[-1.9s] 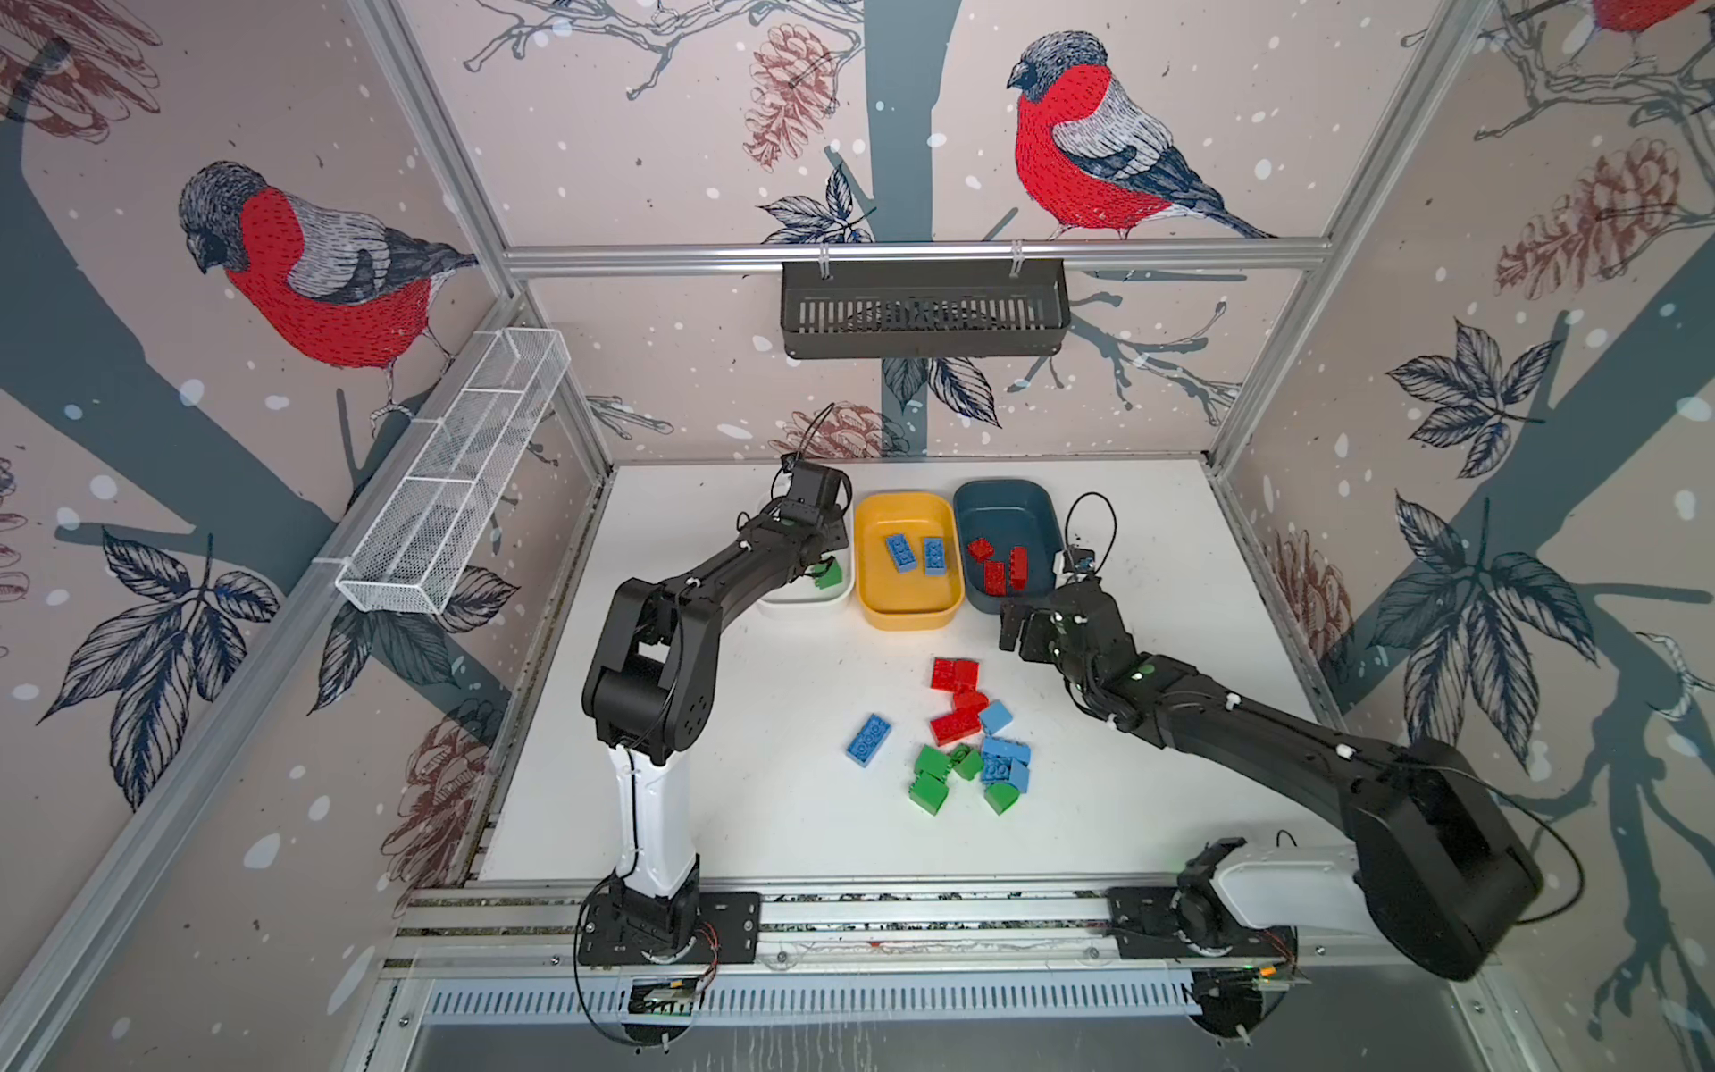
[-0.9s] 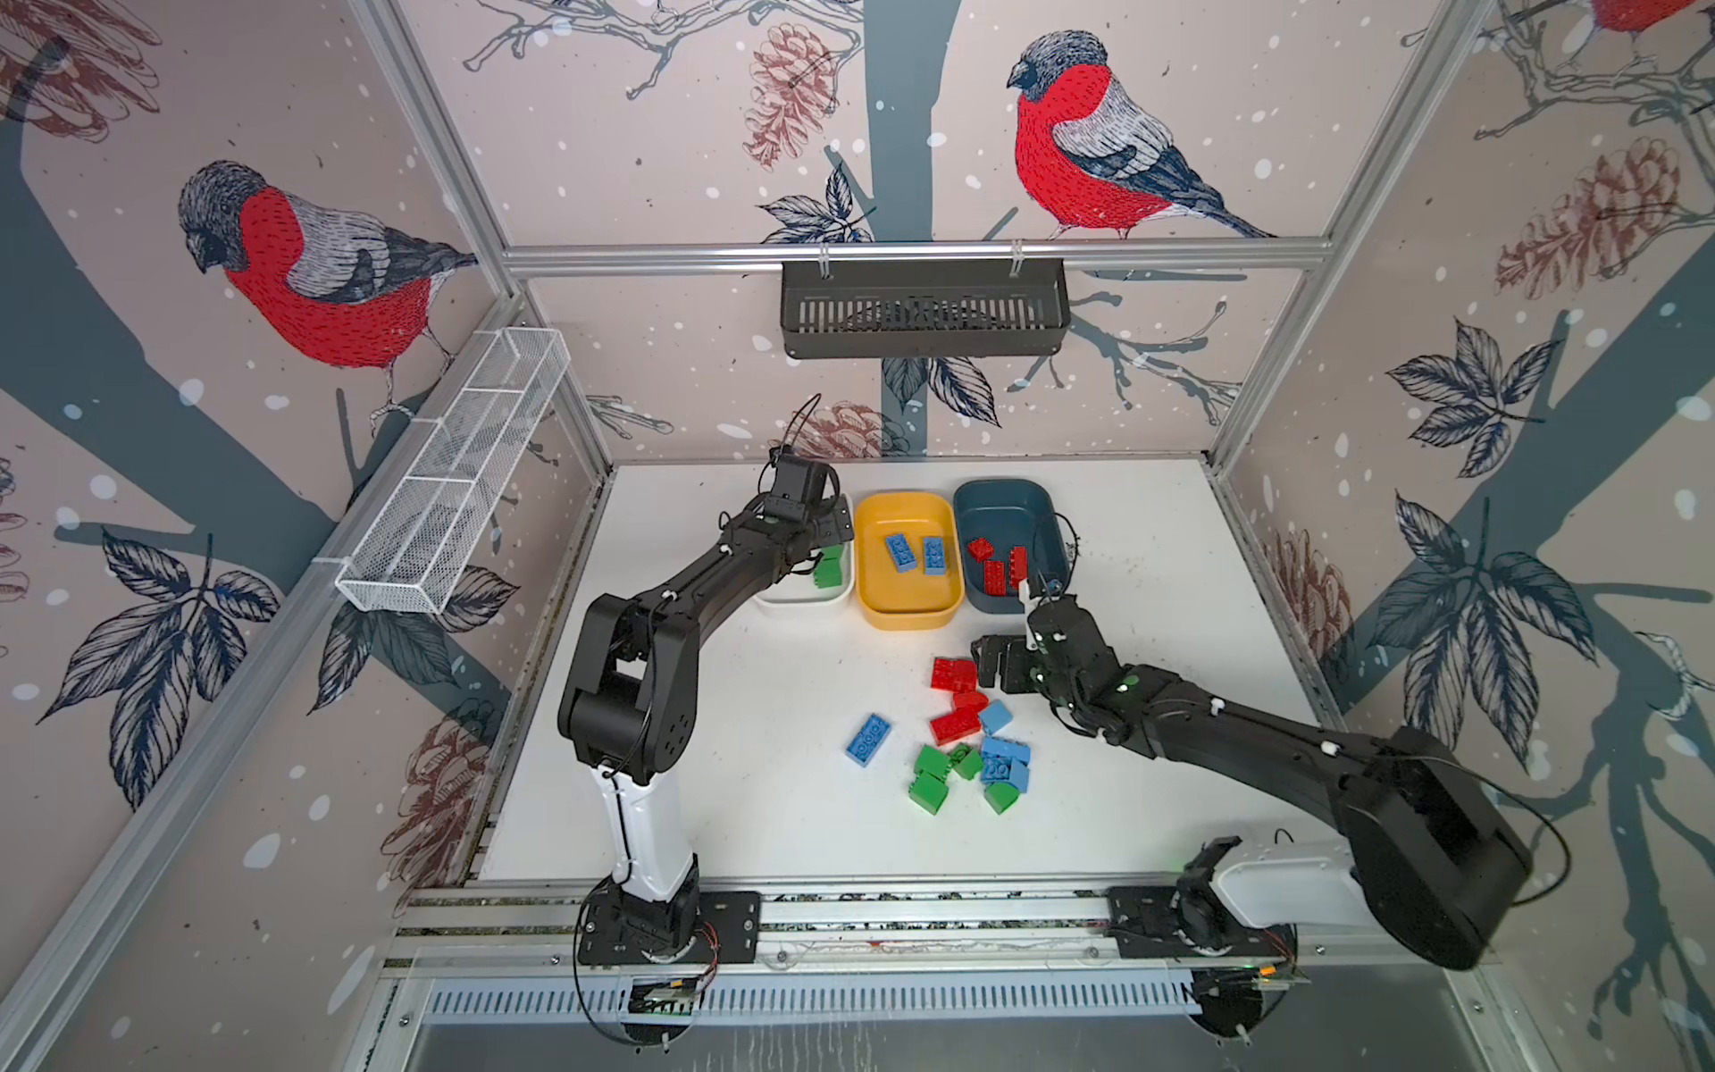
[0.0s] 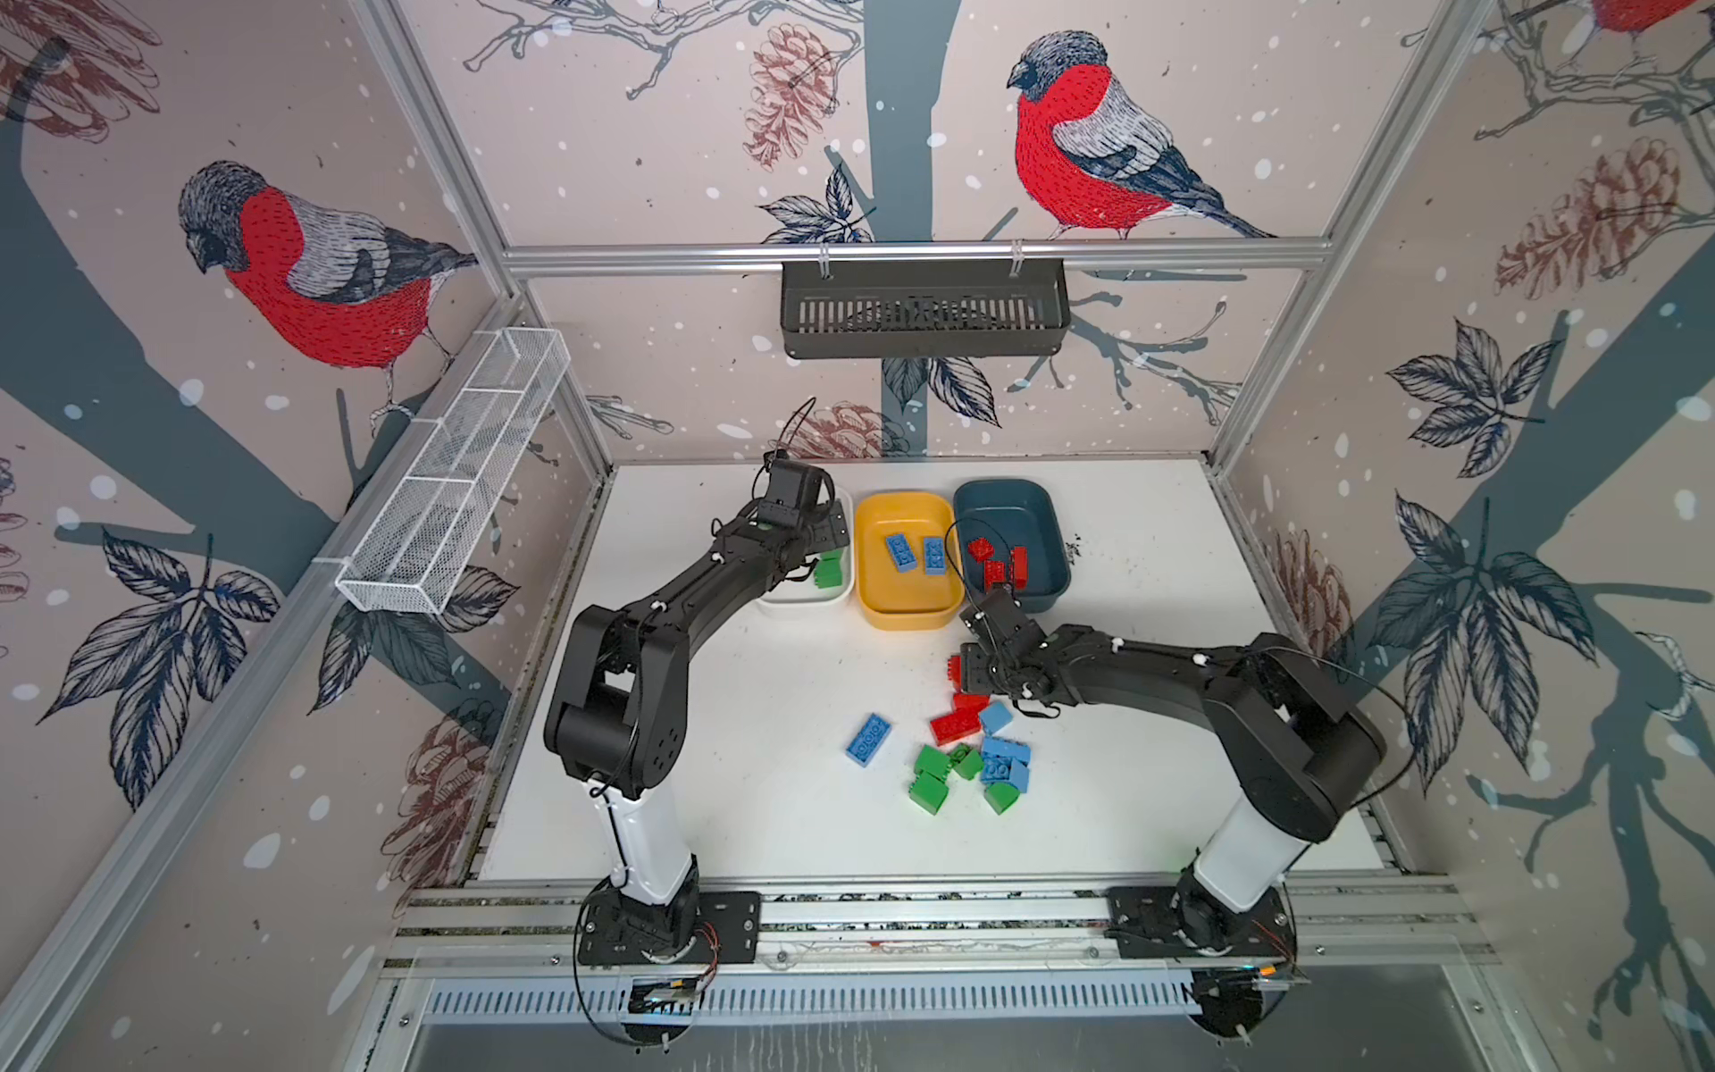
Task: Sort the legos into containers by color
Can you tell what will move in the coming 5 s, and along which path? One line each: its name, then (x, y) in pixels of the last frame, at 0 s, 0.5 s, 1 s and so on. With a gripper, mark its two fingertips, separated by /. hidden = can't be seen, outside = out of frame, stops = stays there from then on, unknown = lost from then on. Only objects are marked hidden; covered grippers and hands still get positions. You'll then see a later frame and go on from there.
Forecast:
red lego brick: (973, 673) (975, 673) (981, 622) (988, 570) stops
left gripper: (817, 555)/(847, 539) (817, 555)/(847, 539) (851, 578)/(869, 552) (886, 601)/(891, 565) (891, 607)/(893, 570) (898, 607)/(900, 569) (903, 608)/(906, 570) (903, 611)/(906, 573) (897, 624)/(897, 584) (882, 668)/(882, 626) (890, 729)/(898, 683)
right gripper: (965, 649)/(967, 689) (973, 657)/(975, 694) (980, 607)/(983, 643) (987, 557)/(990, 592) (991, 547)/(993, 587) (969, 600)/(972, 643) (944, 643)/(947, 684) (943, 652)/(945, 693) (952, 652)/(957, 690) (995, 611)/(998, 644) (1037, 552)/(1040, 582)

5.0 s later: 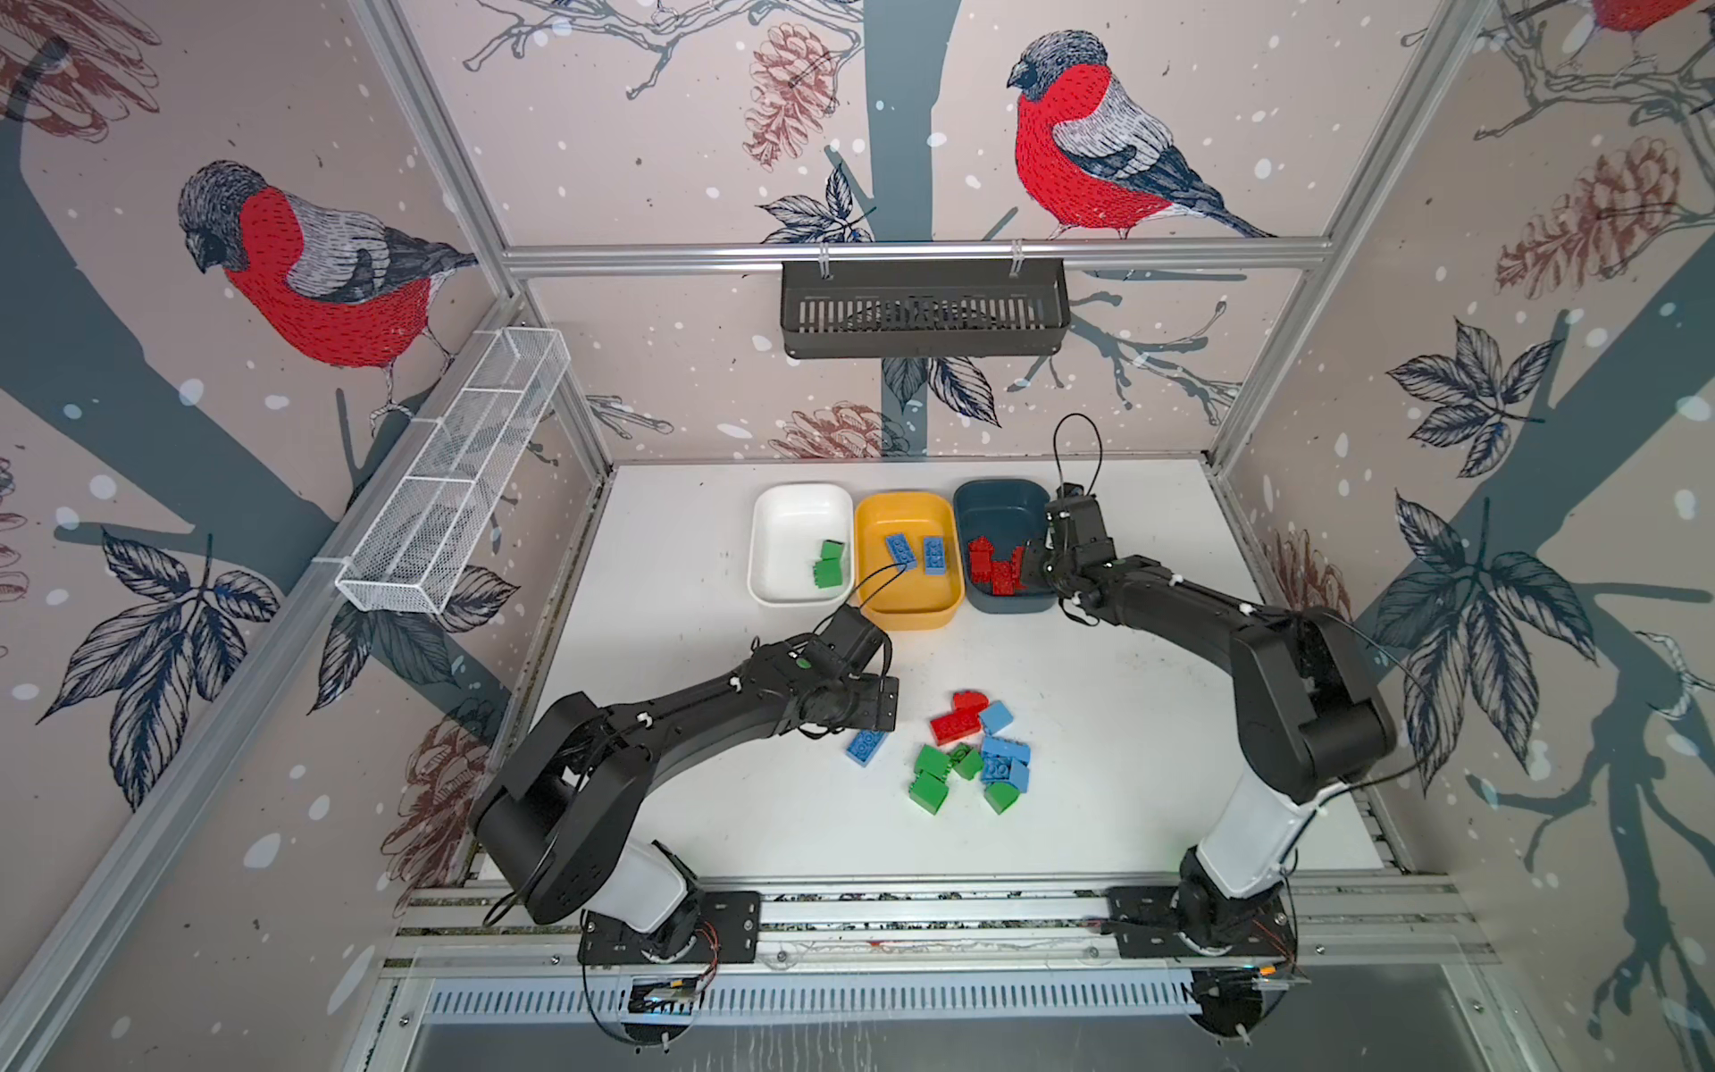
long blue lego brick: (868, 737) hidden hidden hidden hidden hidden (911, 584) hidden (911, 584) stops
left gripper: (890, 729)/(898, 683) (887, 764)/(898, 718) (889, 751)/(900, 711) (905, 712)/(915, 674) (914, 638)/(927, 607) (915, 579)/(936, 560) (918, 577)/(945, 561) (946, 600)/(957, 560) (940, 708)/(959, 663) (935, 797)/(961, 753) (928, 820)/(954, 784)
right gripper: (1037, 552)/(1040, 582) (1005, 523)/(1005, 555) (995, 520)/(995, 564) (996, 530)/(996, 575) (1001, 537)/(1000, 583) (1021, 552)/(1018, 597) (1035, 581)/(1031, 625) (1032, 619)/(1026, 662) (1030, 638)/(1024, 681) stops

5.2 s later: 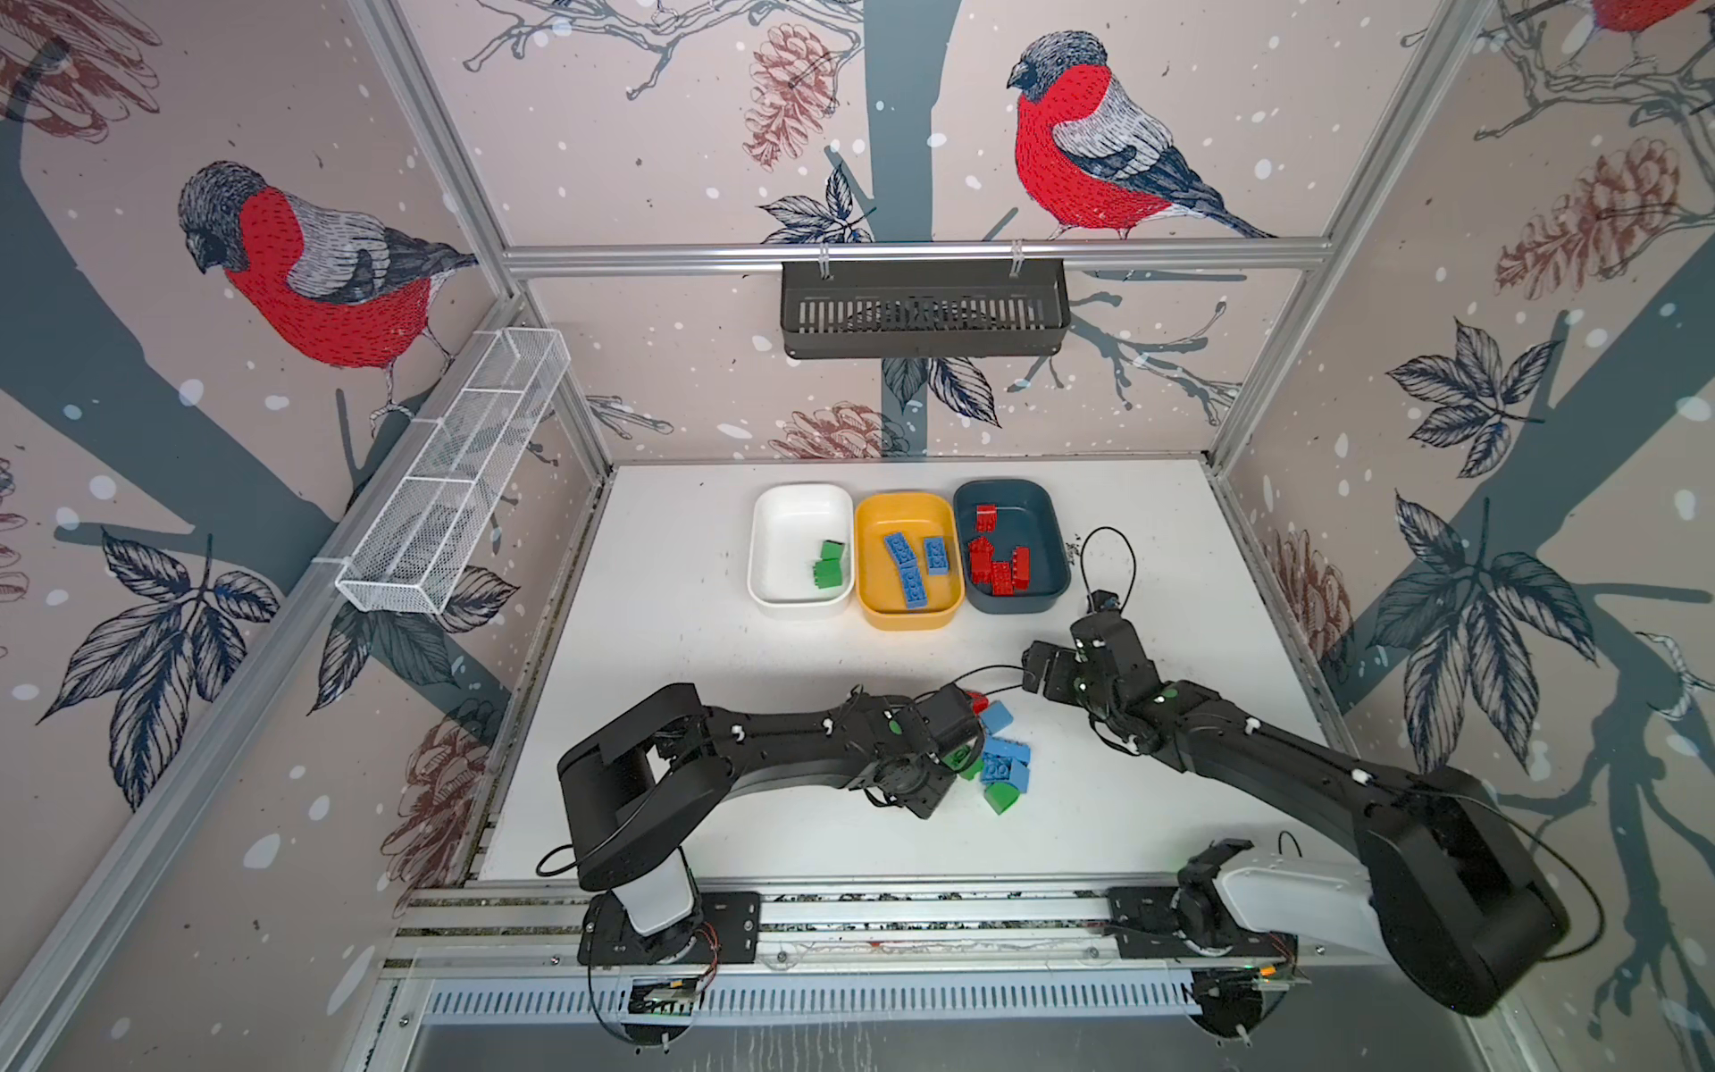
small red lego brick: (970, 702) (970, 699) (970, 699) (970, 699) (970, 699) (970, 699) (966, 691) (957, 674) stops
long red lego brick: hidden (959, 718) (959, 718) (959, 718) (959, 718) (959, 718) (956, 711) (947, 694) stops
blue lego brick: (1005, 750) (1005, 750) (1005, 750) (1005, 750) (1004, 750) (1002, 750) (989, 738) (956, 721) (930, 718) stops
blue lego brick: (1005, 772) (1005, 772) (1005, 772) (1005, 772) (1003, 772) (1000, 772) (994, 772) hidden (1000, 702) hidden hidden
left gripper: (925, 815)/(949, 783) (906, 783)/(925, 750) (844, 657)/(866, 635) (786, 574)/(808, 560) (797, 571)/(821, 548) (801, 571)/(830, 544) (801, 572)/(831, 546) (800, 577)/(829, 553) stops
right gripper: (1029, 646)/(1024, 689) (1018, 665)/(1016, 708) (1034, 689)/(1032, 734) (1042, 711)/(1039, 754) (1028, 740)/(1028, 779) (1006, 747)/(1006, 782) (994, 728)/(993, 763) (971, 683)/(972, 723) (961, 669)/(967, 712) (964, 687)/(973, 725) (954, 676)/(965, 713)

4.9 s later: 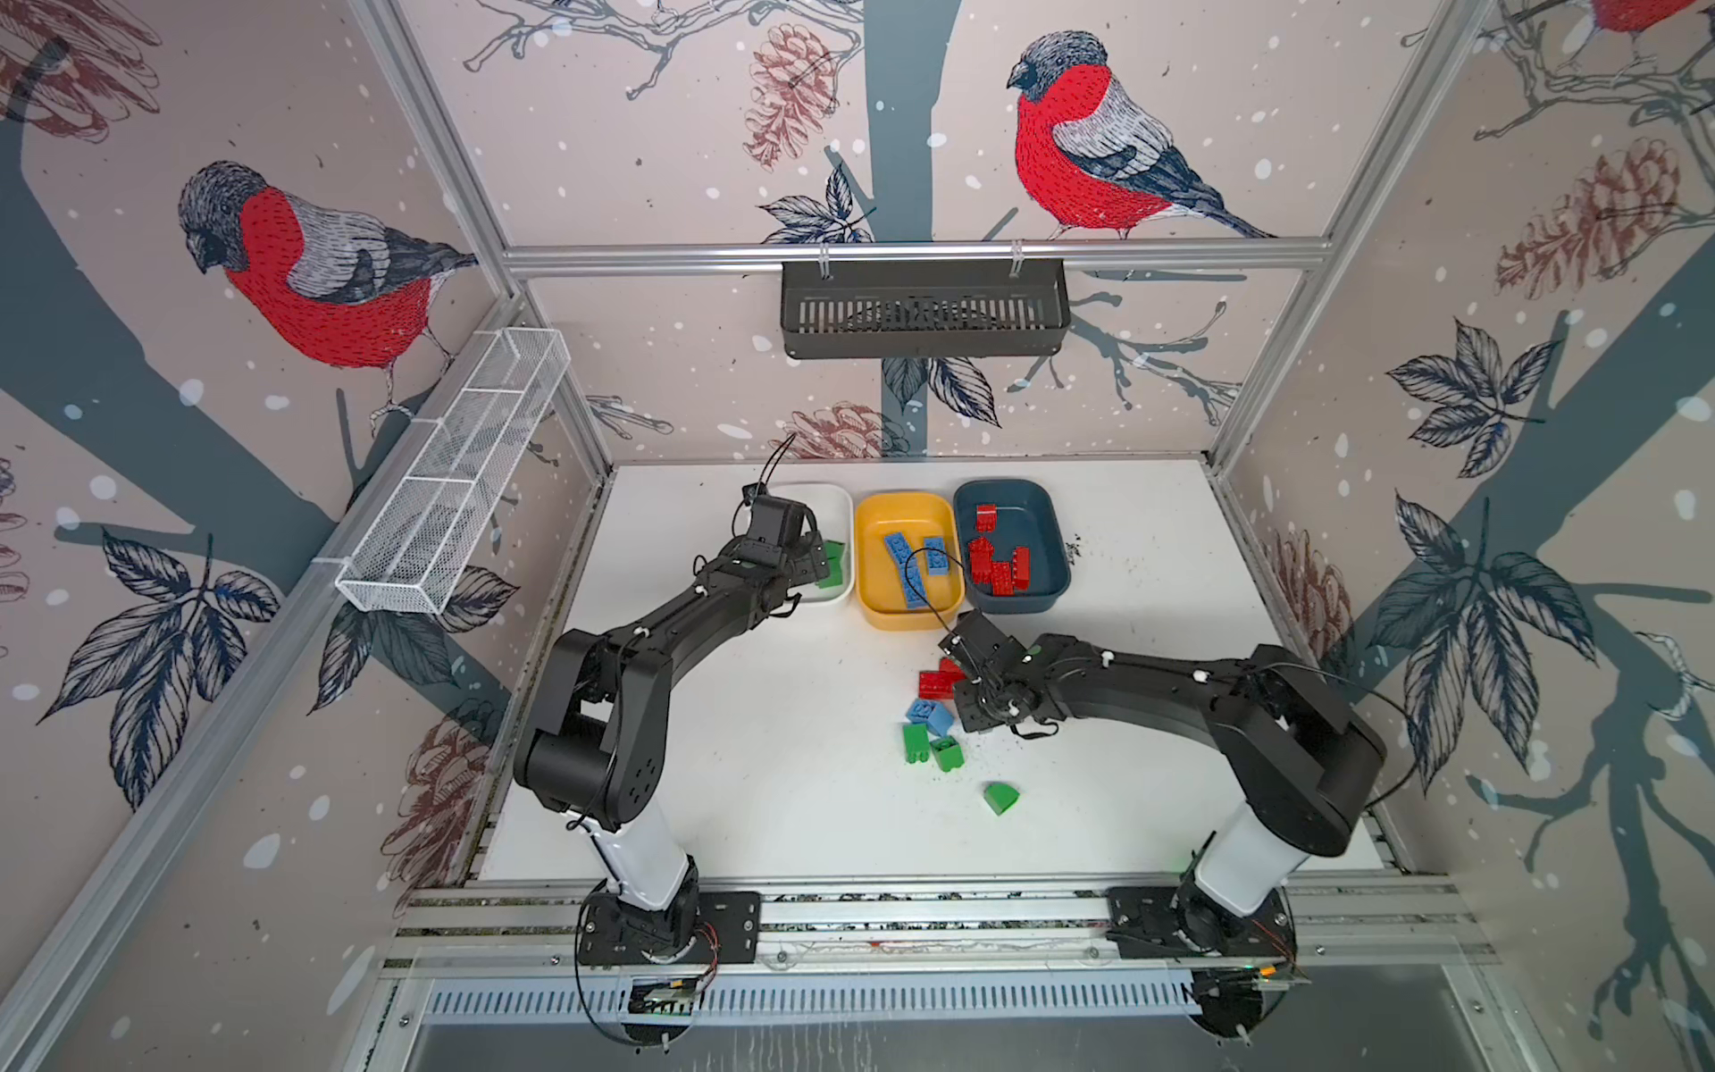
small red lego brick: (954, 667) (954, 667) (954, 667) (954, 667) (954, 667) hidden hidden hidden hidden (1012, 538) (1018, 536)
left gripper: (799, 584)/(825, 560) (825, 590)/(833, 549) (823, 611)/(823, 568) (847, 616)/(847, 574) (855, 617)/(852, 576) (872, 619)/(871, 577) (890, 621)/(890, 579) (903, 662)/(910, 619) (914, 717)/(930, 674) (919, 762)/(939, 716) (918, 761)/(932, 722)
right gripper: (957, 694)/(967, 729) (949, 627)/(959, 670) (903, 565)/(911, 603) (925, 611)/(930, 654) (929, 643)/(934, 685) (942, 641)/(946, 681) (956, 638)/(959, 677) (972, 604)/(973, 639) (988, 557)/(989, 590) (997, 521)/(996, 560) (1001, 515)/(994, 559)

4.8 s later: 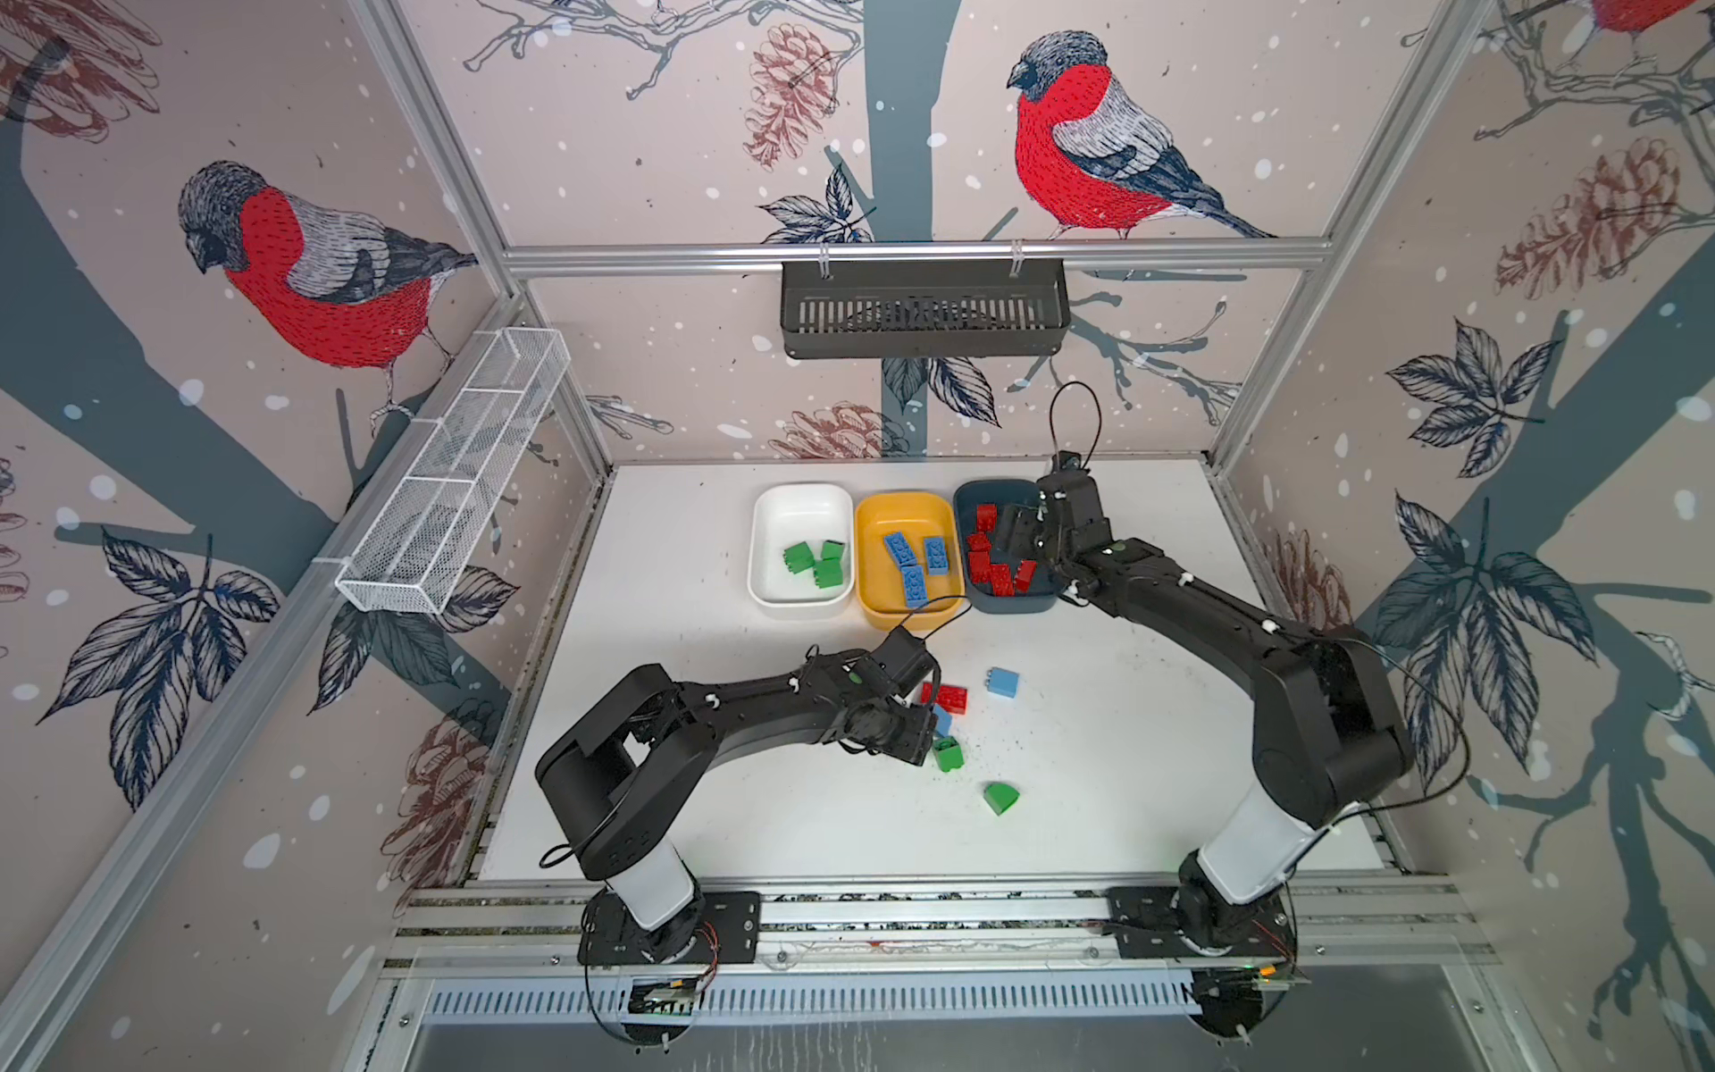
left gripper: (919, 764)/(932, 721) (916, 756)/(930, 724) (911, 748)/(925, 713) (860, 636)/(875, 603) (817, 578)/(837, 556) (803, 544)/(824, 526) (823, 530)/(838, 500) (848, 528)/(844, 487) (857, 533)/(849, 493) (860, 543)/(855, 502) (855, 553)/(853, 511)
right gripper: (1000, 512)/(994, 557) (1005, 520)/(994, 563) (1042, 544)/(1034, 590) (1080, 557)/(1066, 603) (1107, 570)/(1090, 617) (1106, 582)/(1092, 630) (1077, 608)/(1072, 655) (1047, 651)/(1049, 697) (1006, 724)/(1017, 772) (971, 791)/(990, 840) (976, 802)/(995, 842)

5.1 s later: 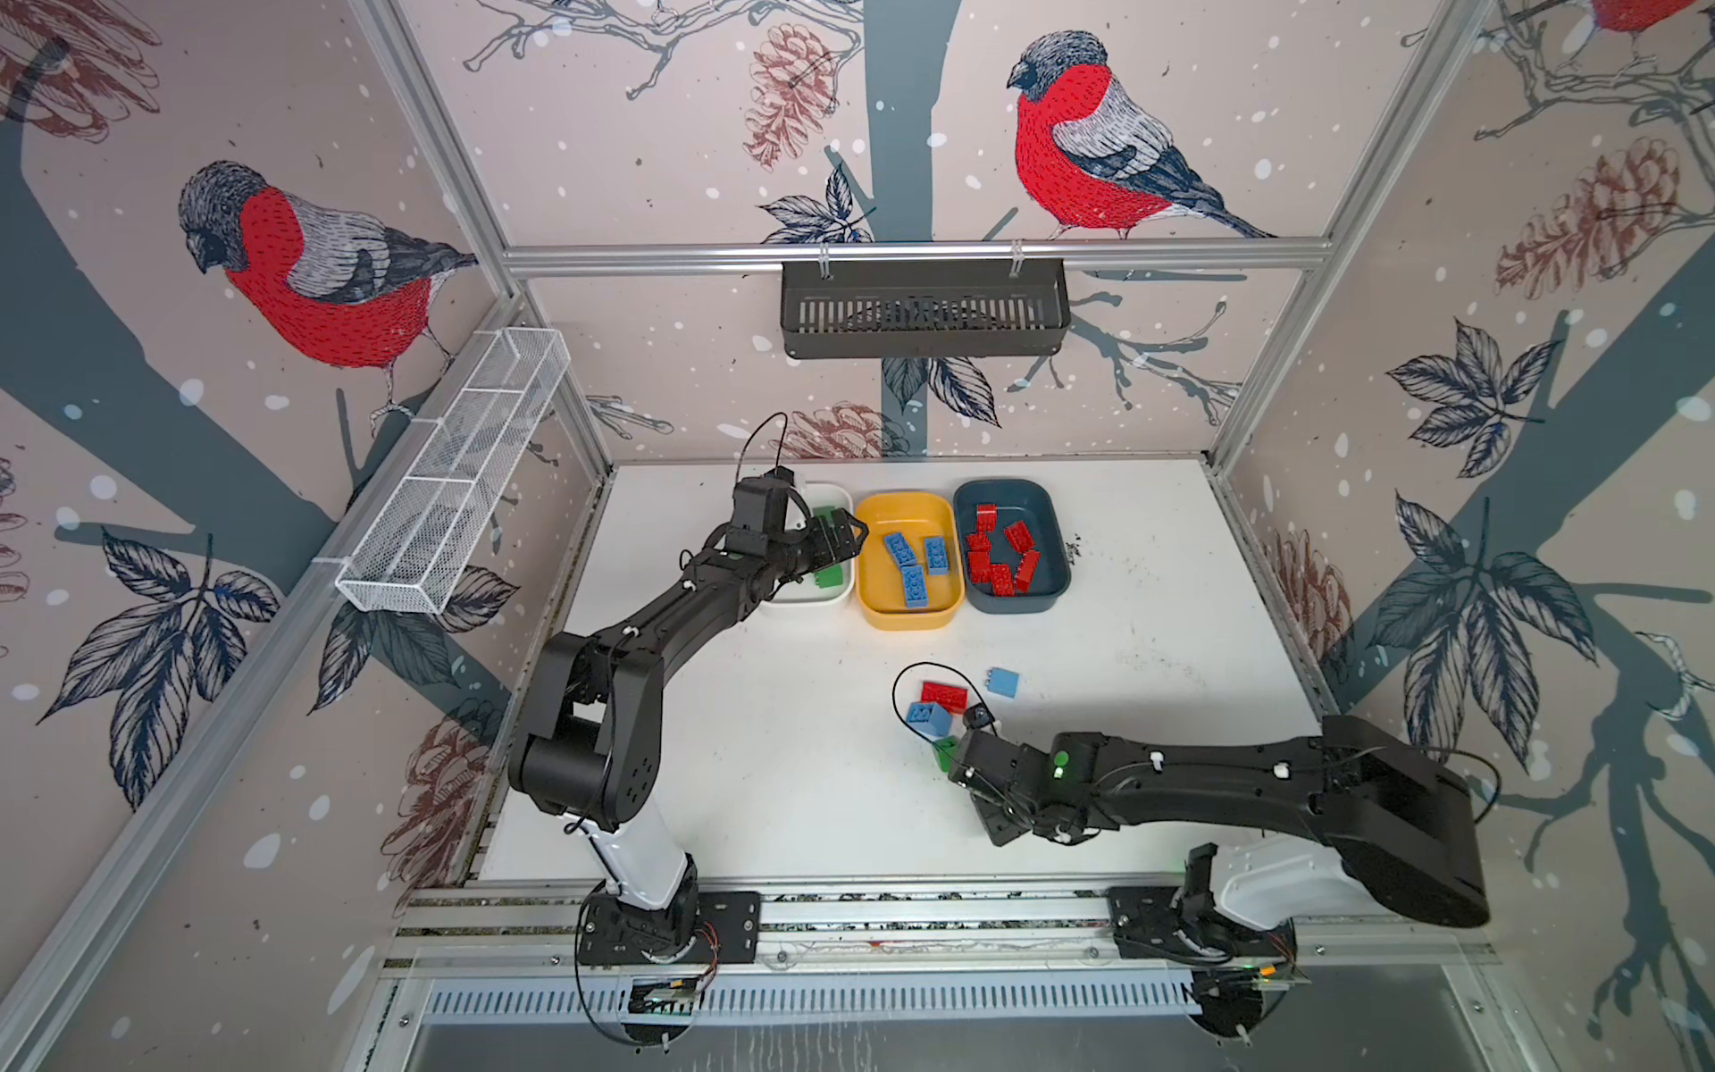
left gripper: (855, 555)/(852, 512) (863, 552)/(863, 509) (854, 586)/(850, 541) (840, 620)/(835, 577) (846, 637)/(841, 592) (860, 644)/(856, 599) (864, 605)/(857, 559) (840, 592)/(831, 549) (829, 594)/(821, 551) stops
right gripper: (978, 804)/(997, 842) (973, 788)/(989, 820) (966, 678)/(976, 713) (936, 585)/(944, 620) (911, 548)/(921, 584) (916, 548)/(926, 589) (906, 535)/(916, 576) (882, 522)/(894, 558) (872, 520)/(886, 554) stops

